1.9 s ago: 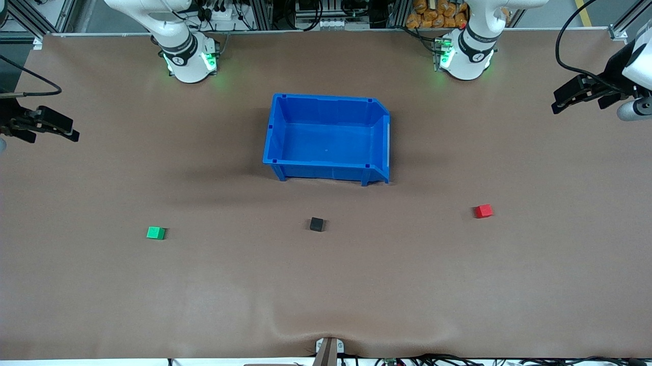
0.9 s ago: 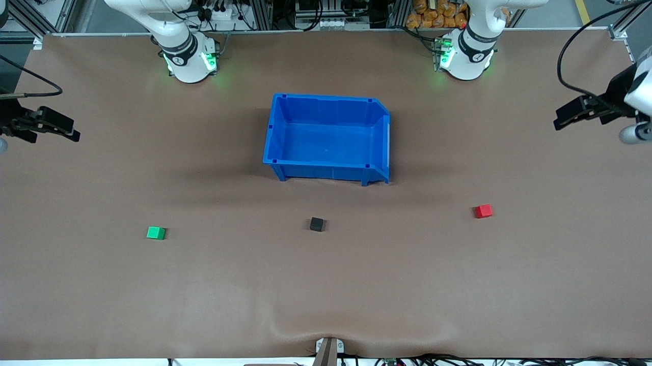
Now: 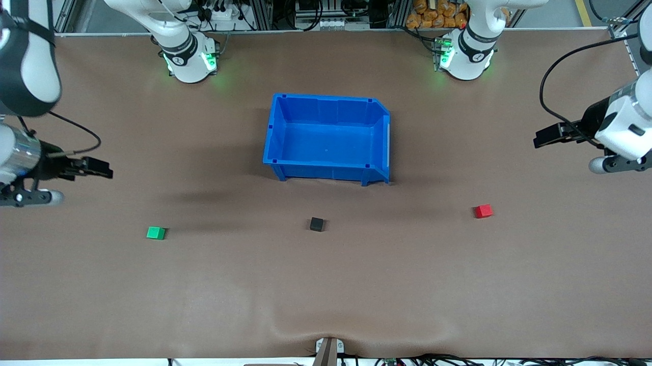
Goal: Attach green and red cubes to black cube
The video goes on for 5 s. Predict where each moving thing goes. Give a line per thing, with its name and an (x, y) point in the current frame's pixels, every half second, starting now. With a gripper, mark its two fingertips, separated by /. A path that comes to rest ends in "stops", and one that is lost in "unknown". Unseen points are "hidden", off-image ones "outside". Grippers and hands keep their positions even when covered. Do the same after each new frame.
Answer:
green cube: (156, 233) (156, 233) (156, 233) (156, 233) (156, 233) (156, 233) (156, 233) (156, 234) (156, 239) (171, 249) (202, 250)
robot's left gripper: (540, 147)/(580, 142) (539, 149)/(577, 143) (532, 160)/(568, 154) (525, 165)/(562, 160) (510, 180)/(543, 174) (500, 192)/(530, 188) (496, 198)/(525, 193) (490, 197)/(520, 195) (488, 199)/(518, 196) stops
robot's right gripper: (75, 176)/(110, 174) (105, 198)/(137, 196) (124, 221)/(152, 220) (135, 230)/(162, 231) (139, 232)/(165, 233) (141, 231)/(167, 232) (146, 231)/(165, 232) (150, 231)/(161, 230) (147, 238)/(158, 233) (159, 253)/(169, 244) (198, 254)/(206, 244)

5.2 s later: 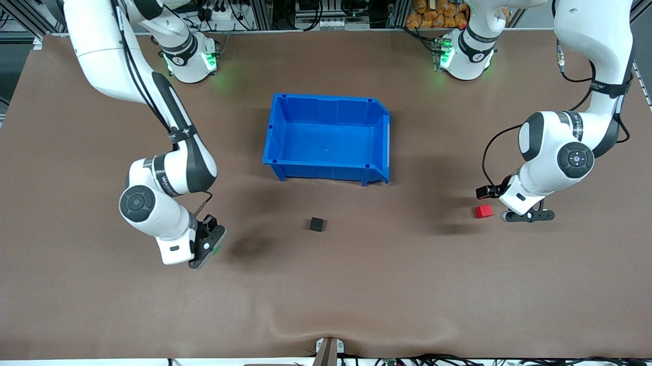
green cube: (213, 248) hidden hidden hidden hidden hidden hidden hidden hidden hidden (305, 222)
red cube: (483, 211) (483, 211) (483, 211) (483, 211) (483, 211) (483, 211) (483, 211) (482, 213) (481, 217) (473, 220) (460, 222)
robot's left gripper: (483, 200)/(511, 198) (479, 204)/(507, 202) (484, 212)/(511, 208) (481, 218)/(505, 213) (481, 220)/(501, 215) (481, 219)/(498, 215) (484, 219)/(495, 216) (484, 220)/(494, 216) (483, 224)/(493, 220) (476, 229)/(486, 223) (465, 231)/(474, 224)
robot's right gripper: (205, 251)/(213, 240) (232, 240)/(238, 228) (266, 233)/(269, 221) (278, 230)/(280, 218) (288, 227)/(289, 216) (295, 228)/(296, 217) (299, 229)/(300, 218) (302, 228)/(303, 217) (303, 234)/(306, 209) (297, 237)/(302, 209) (232, 264)/(249, 237)

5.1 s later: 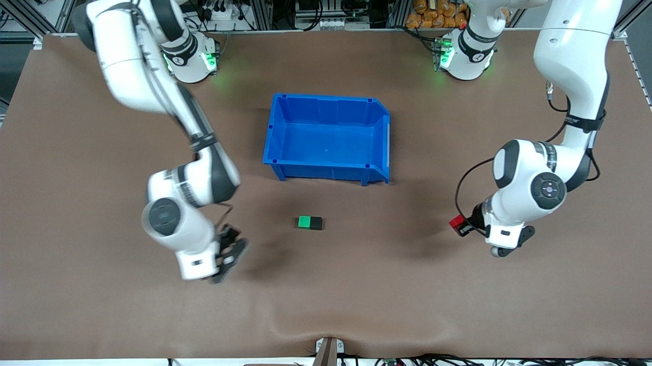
red cube: (457, 223) (445, 226) (437, 231) (426, 230) (409, 230) (384, 231) (362, 231) (337, 227) (330, 226) stops
robot's left gripper: (461, 231)/(470, 224) (448, 234)/(456, 226) (441, 238)/(448, 229) (431, 238)/(436, 227) (417, 237)/(422, 227) (389, 237)/(392, 225) (367, 236)/(368, 224) (342, 231)/(342, 219) (335, 230)/(335, 218) stops
robot's right gripper: (216, 270)/(235, 244) (122, 285)/(152, 264) (83, 263)/(118, 249) (81, 234)/(116, 227) (60, 193)/(97, 189) (36, 160)/(76, 156) (39, 128)/(80, 127) (34, 127)/(75, 129) (25, 126)/(64, 129) stops

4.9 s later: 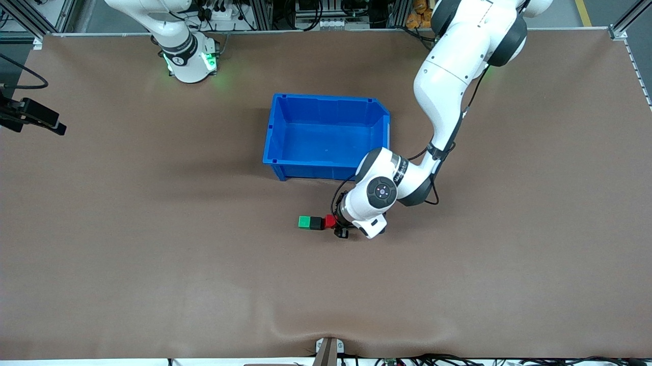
robot's left gripper: (335, 225)/(336, 214) (335, 224)/(336, 213) (333, 228)/(334, 217) (331, 229)/(333, 212) (343, 232)/(349, 204) (386, 221)/(401, 191) (431, 207)/(456, 180) (458, 194)/(491, 173) (492, 182)/(530, 165) (525, 155)/(569, 146) (549, 137)/(593, 132)
robot's right gripper: (24, 129)/(63, 131) (32, 128)/(72, 130) (37, 128)/(78, 130) (23, 126)/(63, 130) (25, 126)/(65, 130) (38, 129)/(77, 131) stops

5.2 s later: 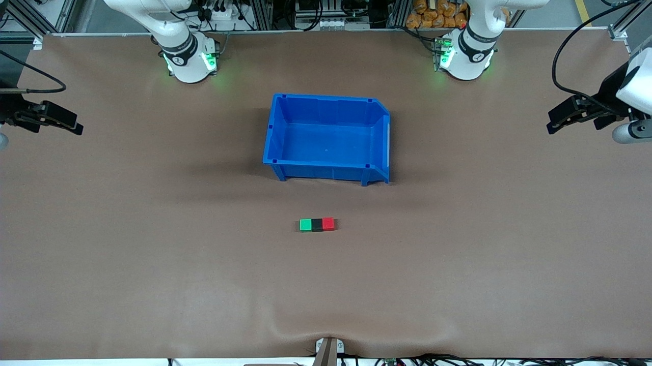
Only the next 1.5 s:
robot's left gripper: (554, 134)/(598, 129) (555, 131)/(599, 126) (566, 123)/(610, 116) (565, 116)/(609, 109)

